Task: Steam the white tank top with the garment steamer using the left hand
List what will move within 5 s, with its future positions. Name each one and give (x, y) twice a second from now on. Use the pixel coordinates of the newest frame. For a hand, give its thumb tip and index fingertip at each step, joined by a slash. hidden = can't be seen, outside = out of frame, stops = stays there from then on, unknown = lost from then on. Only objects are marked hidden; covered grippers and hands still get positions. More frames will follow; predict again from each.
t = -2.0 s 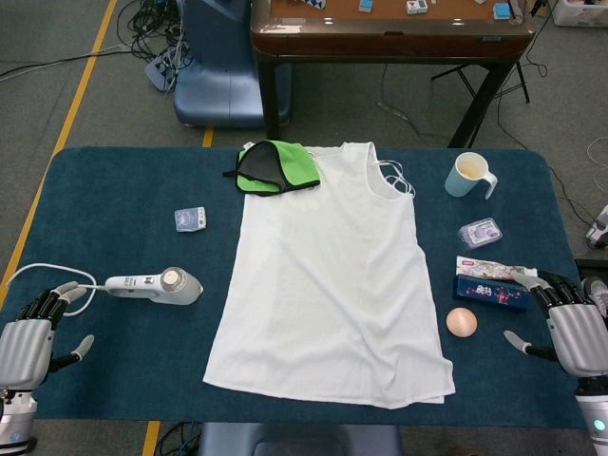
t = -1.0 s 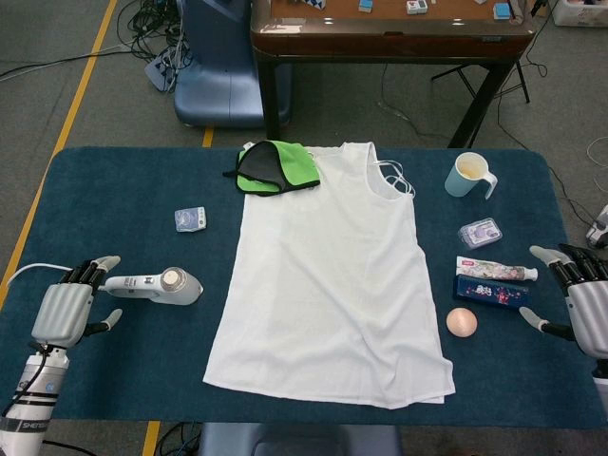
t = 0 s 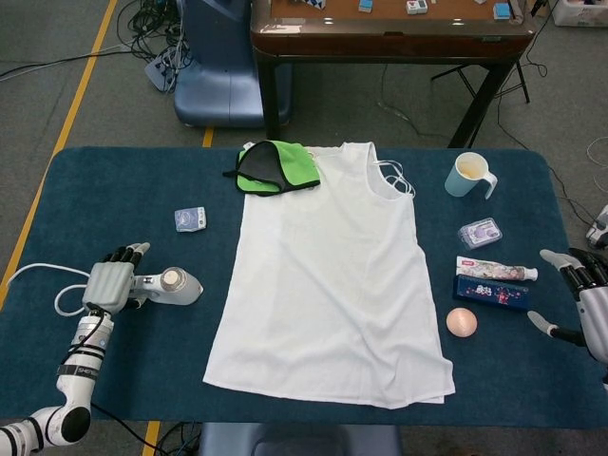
white handheld garment steamer: (158, 287) (158, 285) (165, 284) (175, 284) (187, 284) (223, 294) (253, 301) (259, 303) (264, 301) (266, 298) (267, 304)
left robot hand: (144, 298)/(149, 244) (143, 291)/(145, 260) (153, 288)/(154, 266) (162, 288)/(164, 268) (172, 287)/(174, 267) (206, 294)/(209, 275) (236, 299)/(241, 281) (242, 301)/(249, 282) (246, 299)/(253, 281) (250, 297)/(256, 279) (251, 303)/(258, 286)
right robot hand: (528, 313)/(541, 252) (530, 313)/(543, 253) (532, 314)/(546, 254) (533, 316)/(547, 255) (513, 322)/(519, 264) (457, 342)/(439, 306) (433, 361)/(406, 336) (428, 390)/(406, 343) (433, 400)/(411, 354) (439, 409)/(419, 362) (436, 394)/(417, 348)

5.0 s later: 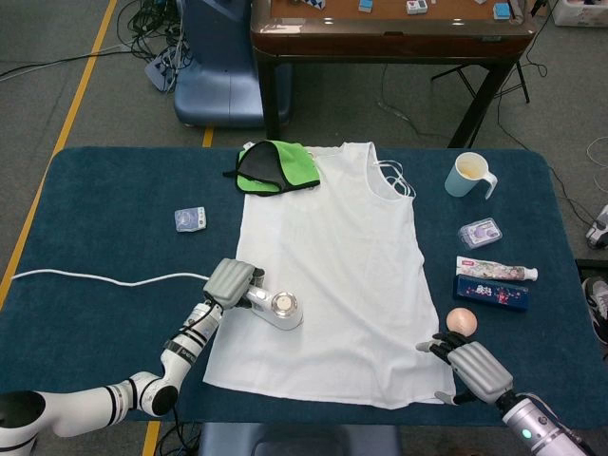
white handheld garment steamer: (267, 304) (262, 313) (266, 301) (264, 291) (262, 281) (257, 263) (264, 291) (264, 307) (257, 306) (247, 287) (251, 299)
left robot hand: (251, 303)/(258, 286) (245, 311)/(254, 293) (250, 299)/(256, 281) (249, 289)/(255, 271) (248, 279)/(254, 262) (243, 263)/(247, 244) (248, 289)/(254, 271) (246, 305)/(255, 287) (240, 303)/(249, 285) (232, 285)/(239, 267) (236, 298)/(243, 279)
right robot hand: (436, 393)/(417, 347) (417, 390)/(396, 347) (420, 391)/(399, 347) (419, 392)/(399, 348) stops

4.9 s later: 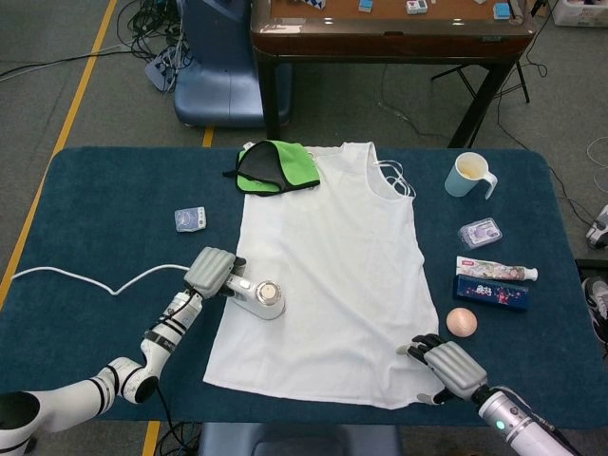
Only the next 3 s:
white handheld garment steamer: (248, 293) (265, 325) (263, 327) (237, 312) (204, 297) (171, 291) (167, 297)
left robot hand: (233, 292)/(239, 274) (247, 321)/(257, 303) (245, 323)/(256, 305) (220, 309)/(228, 291) (186, 296)/(191, 277) (155, 293)/(158, 272) (150, 301)/(162, 272)
right robot hand: (417, 396)/(397, 351) (418, 397)/(397, 351) (419, 397)/(398, 351) (418, 396)/(397, 350) (415, 389)/(395, 342) (412, 368)/(394, 313) (427, 342)/(416, 281)

